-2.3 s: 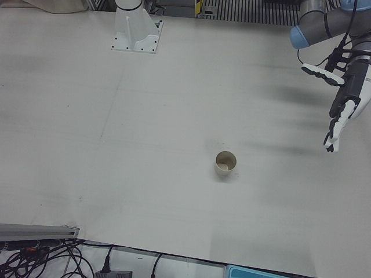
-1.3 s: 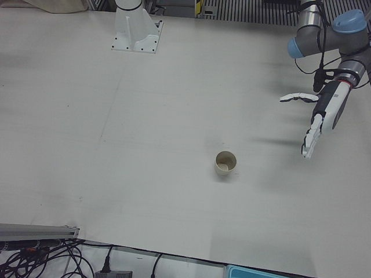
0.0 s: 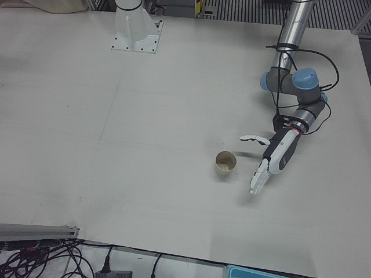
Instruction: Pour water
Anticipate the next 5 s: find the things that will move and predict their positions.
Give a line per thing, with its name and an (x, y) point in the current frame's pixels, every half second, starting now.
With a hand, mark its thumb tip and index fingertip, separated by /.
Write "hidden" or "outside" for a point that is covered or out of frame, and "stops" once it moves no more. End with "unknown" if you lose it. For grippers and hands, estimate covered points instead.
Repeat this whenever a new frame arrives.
beige cup: (225, 163) (225, 163) (225, 163) (224, 163) (217, 159) (209, 155) (201, 151) stops
right robot hand: (240, 138)/(252, 187) (227, 143)/(236, 191) (220, 146)/(224, 188) (216, 148)/(213, 183) (208, 146)/(205, 175) (199, 143)/(197, 166) (191, 140)/(190, 157) (190, 139)/(188, 156) (188, 138)/(187, 155) (190, 138)/(189, 156) (191, 138)/(191, 156)

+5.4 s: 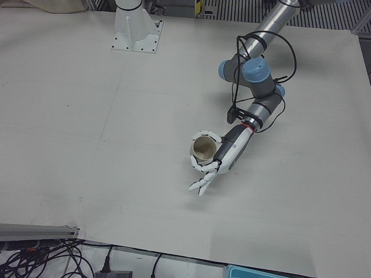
beige cup: (203, 149) (203, 149) (203, 149) (204, 149) (206, 149) (208, 149) (212, 149) stops
right robot hand: (192, 138)/(192, 156) (192, 138)/(191, 156) (191, 138)/(191, 156) (193, 138)/(193, 156) (195, 138)/(194, 156) (197, 138)/(197, 156) (201, 138)/(201, 156) stops

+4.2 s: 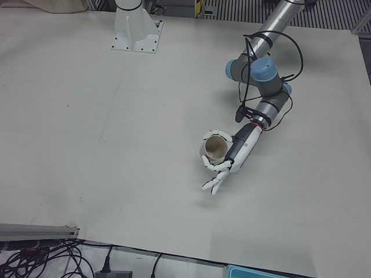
beige cup: (214, 149) (213, 149) (213, 149) (212, 149) (212, 149) (212, 149) (212, 149) (212, 149) (212, 149) (209, 149) (206, 149)
right robot hand: (203, 138)/(203, 156) (202, 138)/(202, 156) (201, 138)/(201, 156) (201, 138)/(201, 156) (201, 138)/(201, 155) (200, 138)/(200, 155) (200, 138)/(200, 155) (200, 138)/(201, 156) (200, 138)/(201, 156) (197, 138)/(198, 156) (195, 138)/(194, 156)

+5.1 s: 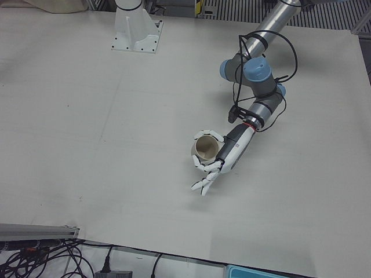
beige cup: (206, 149) (177, 149) (136, 137) (105, 126) (86, 117) (66, 109) (93, 124) (123, 139) (158, 144) (192, 150) (213, 155)
right robot hand: (194, 138)/(194, 156) (167, 136)/(164, 155) (129, 123)/(122, 142) (103, 112)/(91, 130) (87, 104)/(71, 122) (71, 96)/(51, 114) (93, 110)/(78, 129) (118, 125)/(108, 144) (150, 131)/(144, 150) (183, 138)/(179, 155) (204, 143)/(201, 160)

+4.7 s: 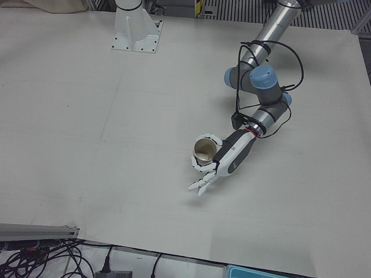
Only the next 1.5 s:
beige cup: (205, 152) (218, 156) (231, 161) (233, 170)
right robot hand: (196, 140)/(193, 157) (209, 145)/(207, 162) (222, 150)/(221, 168) (226, 157)/(231, 190)

